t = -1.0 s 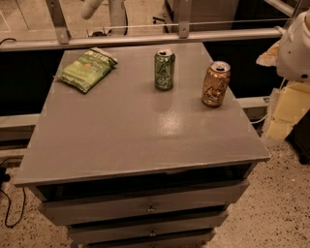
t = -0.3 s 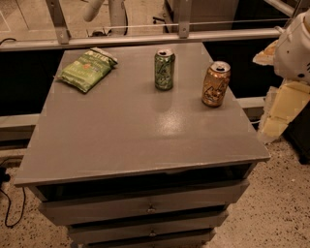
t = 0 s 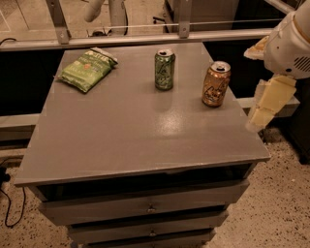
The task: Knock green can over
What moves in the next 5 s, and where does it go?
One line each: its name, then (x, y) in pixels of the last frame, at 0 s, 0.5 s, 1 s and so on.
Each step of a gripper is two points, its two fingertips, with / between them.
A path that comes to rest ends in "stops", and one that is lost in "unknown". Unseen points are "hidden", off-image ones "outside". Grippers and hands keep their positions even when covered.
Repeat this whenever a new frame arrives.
green soda can: (165, 69) (165, 69) (165, 69) (165, 69) (165, 69) (165, 69) (165, 69) (163, 70) (157, 73) (138, 98) (141, 109)
robot gripper: (251, 129)/(245, 54) (231, 113)/(228, 45) (213, 99)/(213, 34) (194, 89)/(199, 31) (179, 82)/(189, 31) (167, 79)/(179, 36) (159, 80)/(171, 44) (156, 82)/(165, 45) (153, 84)/(157, 44) (148, 86)/(144, 44) (156, 87)/(153, 42)

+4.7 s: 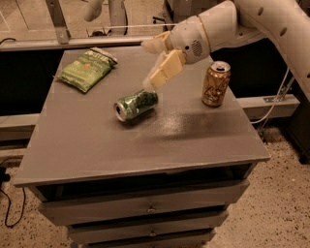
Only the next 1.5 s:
green soda can: (136, 105) (143, 111) stops
robot gripper: (147, 87)/(142, 44) (161, 88)/(158, 42) (188, 88)/(188, 39) (221, 89)/(225, 35)

